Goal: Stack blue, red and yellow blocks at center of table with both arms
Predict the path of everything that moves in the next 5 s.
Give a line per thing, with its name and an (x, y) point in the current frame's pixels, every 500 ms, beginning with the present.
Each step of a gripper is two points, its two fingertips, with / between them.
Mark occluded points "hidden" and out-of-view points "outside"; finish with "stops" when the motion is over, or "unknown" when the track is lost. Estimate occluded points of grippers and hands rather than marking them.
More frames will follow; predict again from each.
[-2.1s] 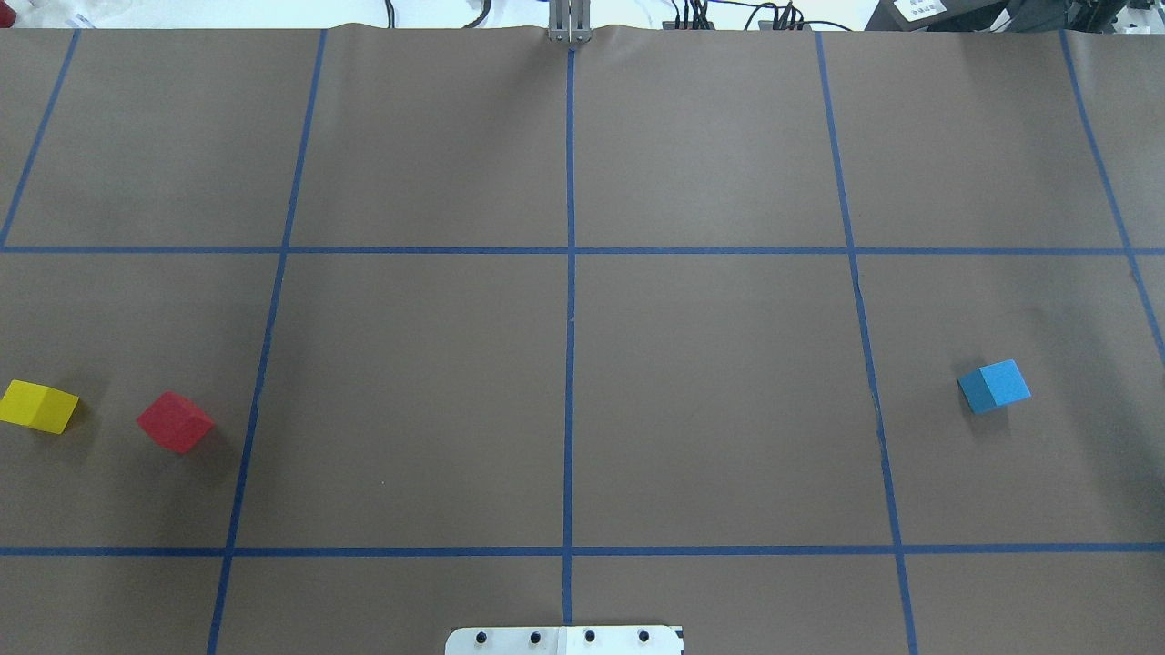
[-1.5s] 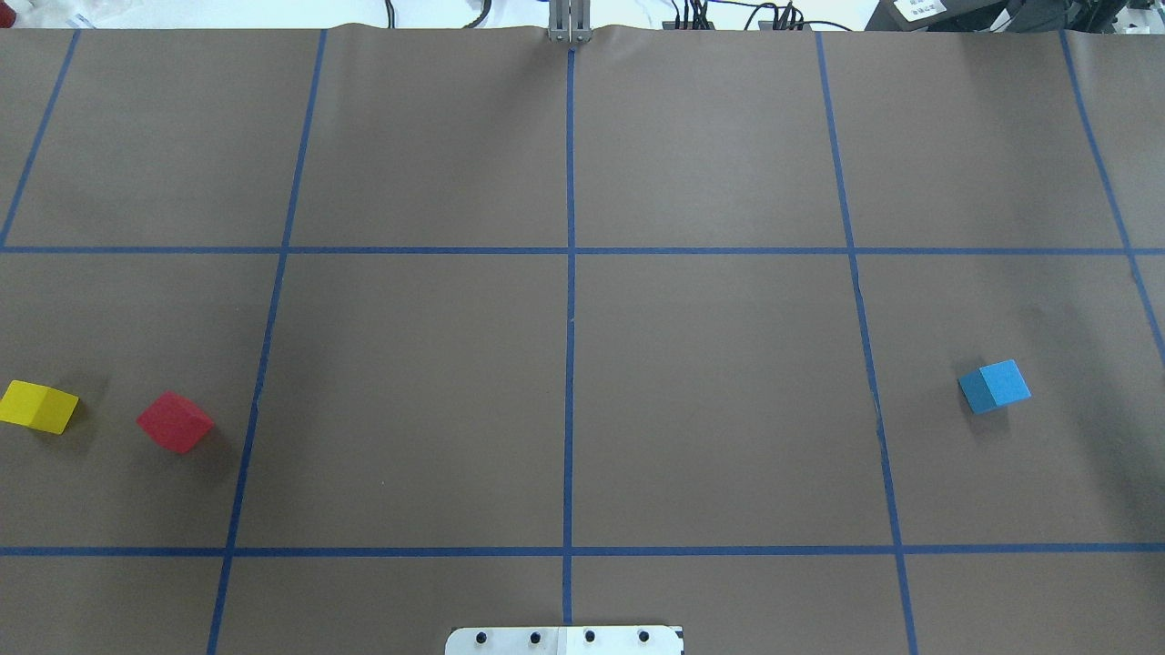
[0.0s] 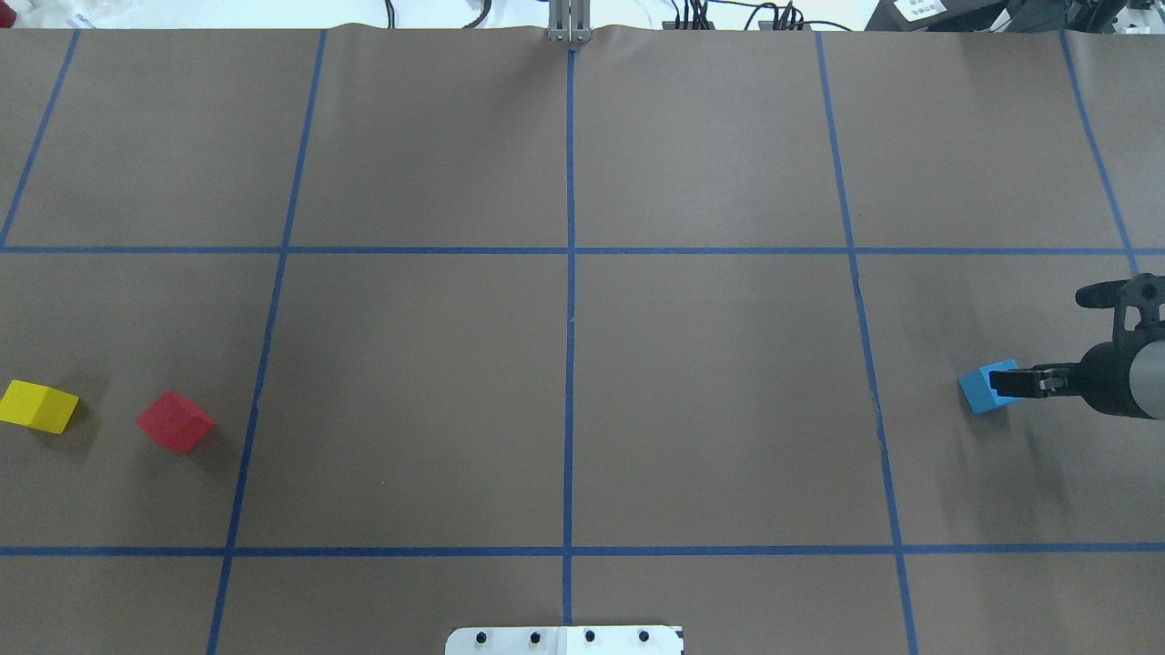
blue block: (994, 386) (993, 386) (984, 382) (874, 301) (704, 265) (591, 295) (577, 317) (564, 337) stops
robot's left gripper: outside outside outside outside outside outside outside outside (15, 175)/(79, 200) (119, 292)/(167, 324) (148, 363)/(192, 401)
robot's right gripper: (990, 380)/(1056, 372) (964, 392)/(1026, 381) (966, 391)/(1001, 385) (854, 301)/(890, 298) (665, 248)/(703, 250) (560, 306)/(597, 310) (535, 337)/(585, 342) (586, 230)/(655, 237) (864, 91)/(937, 85) (1141, 112)/outside outside

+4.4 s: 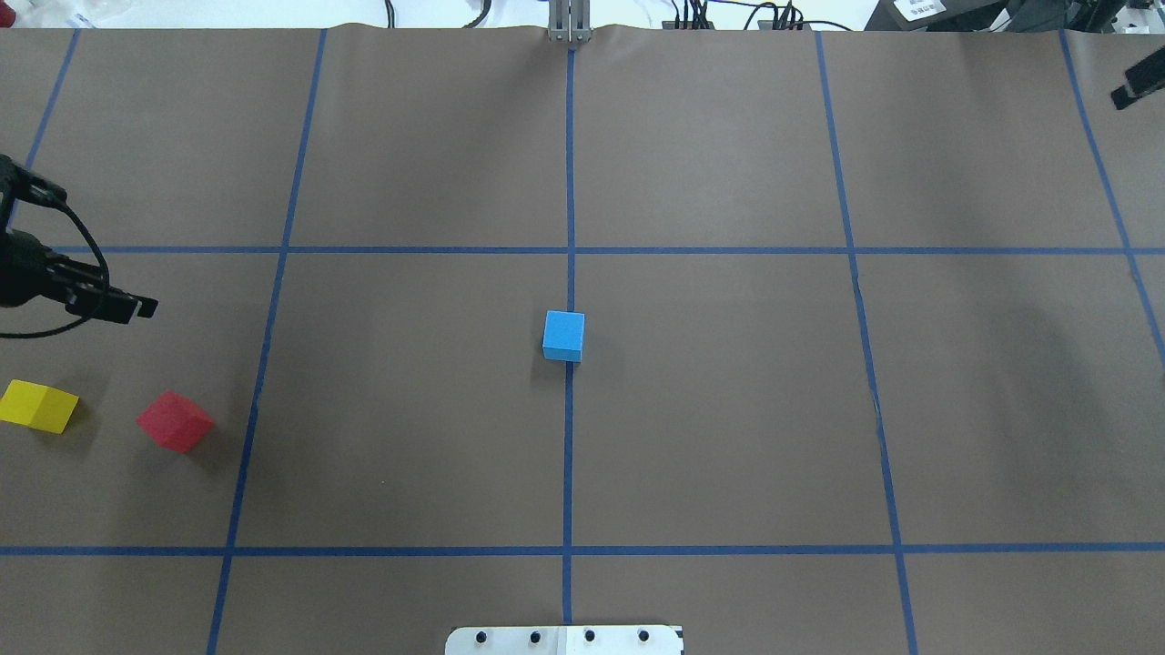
red block: (175, 422) (175, 422) (176, 422) (178, 420) (196, 366) (268, 287) (450, 276) (567, 300) (573, 309) (557, 313) (560, 314)
robot's left gripper: (107, 273)/(156, 304) (150, 353)/(194, 389) (150, 394)/(192, 433) (167, 406)/(195, 434) (164, 368)/(191, 391) (259, 268)/(297, 282) (445, 266)/(490, 268) (551, 296)/(595, 293) (559, 302)/(600, 307) (544, 307)/(585, 313) (547, 308)/(588, 314)
robot's right gripper: (1100, 104)/outside outside outside outside outside outside stops

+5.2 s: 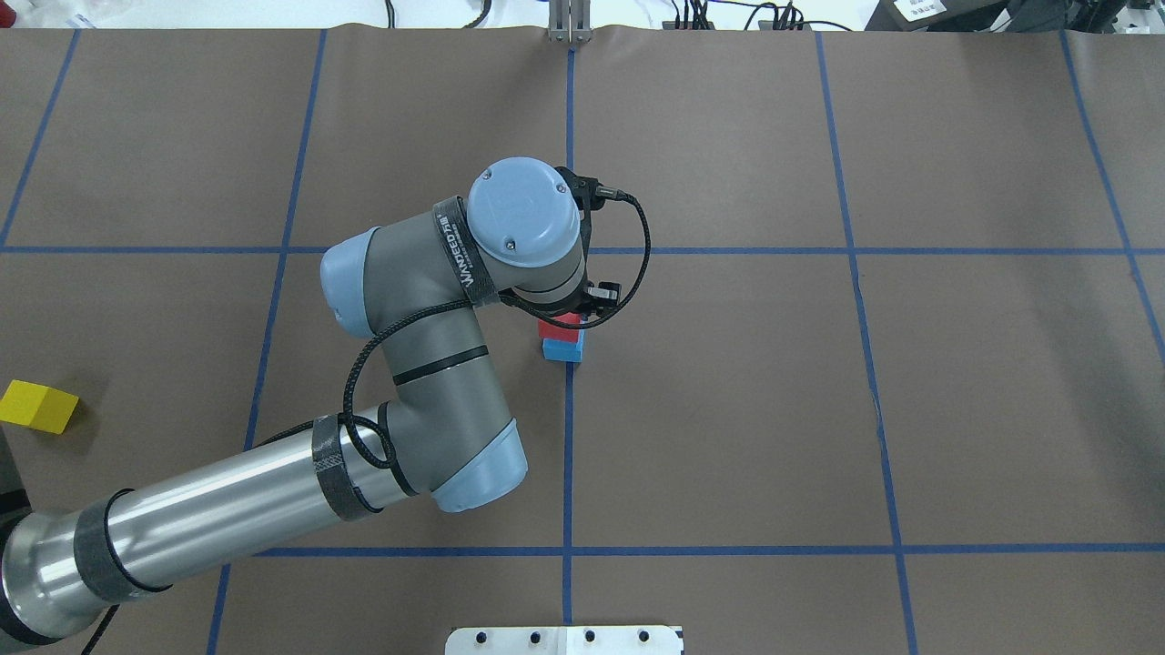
robot's left gripper: (547, 309)/(588, 315) (548, 312)/(589, 318) (550, 316)/(591, 322) (550, 316)/(591, 323) (548, 316)/(591, 323) (529, 308)/(593, 318) (355, 271)/(427, 292) (19, 263)/(91, 290) outside outside outside/(38, 404)

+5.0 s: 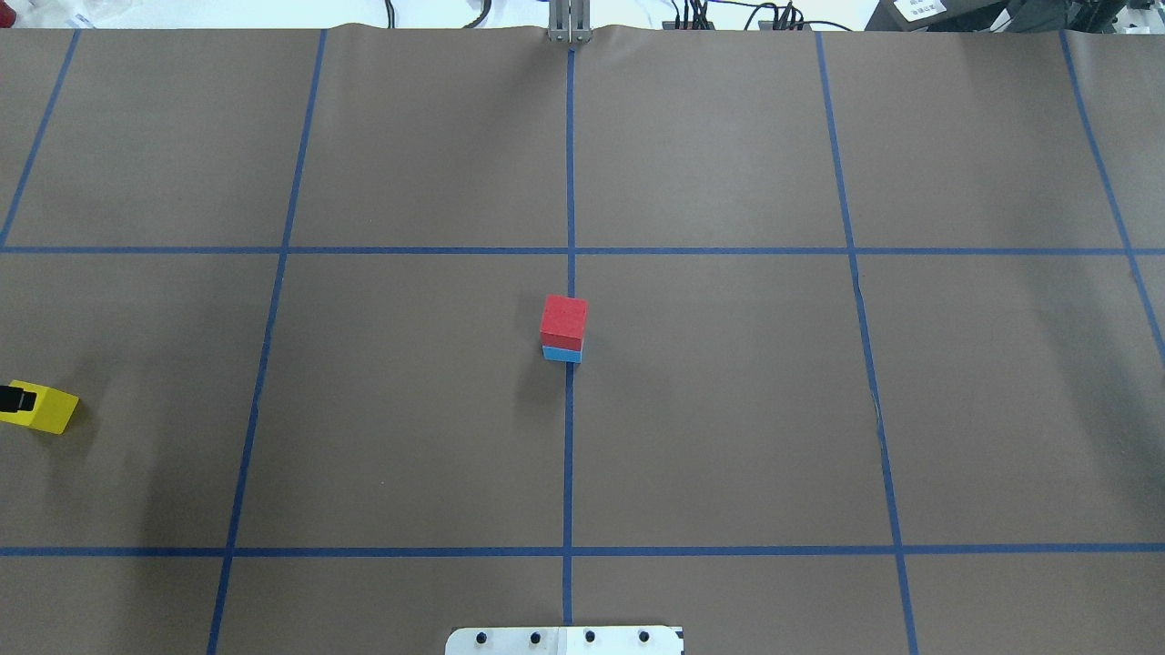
yellow block: (38, 406) (38, 406) (38, 406) (44, 407) (98, 385) (210, 327) (323, 269) (427, 247) (520, 283) (550, 297) (555, 301)
robot's left gripper: outside/(36, 402) outside/(58, 419) (12, 410)/(62, 430) (23, 408)/(68, 427) (54, 400)/(85, 413) (172, 299)/(205, 310) (294, 231)/(333, 239) (434, 260)/(479, 266) (520, 298)/(565, 304) (533, 302)/(577, 310) (541, 304)/(584, 312)

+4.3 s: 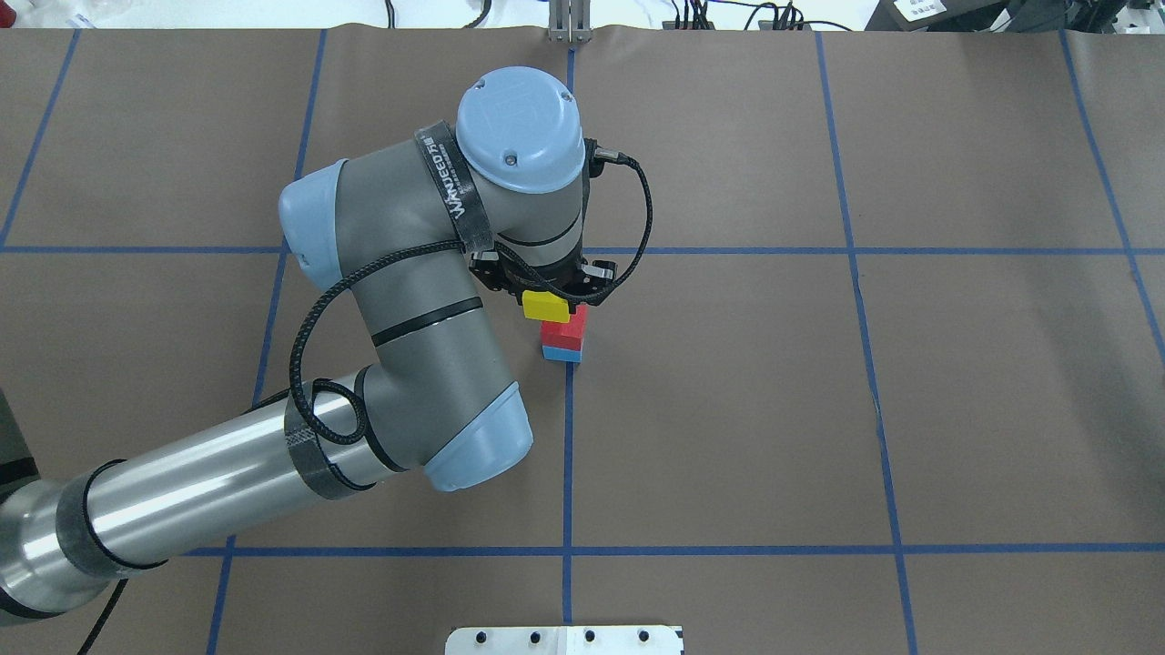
robot's left gripper: (530, 300)/(574, 307) (539, 303)/(582, 312) (544, 308)/(586, 316) (547, 314)/(589, 323) (546, 314)/(588, 323) (545, 314)/(589, 323) (529, 298)/(603, 313) (376, 216)/(455, 237) outside/(61, 154) outside outside

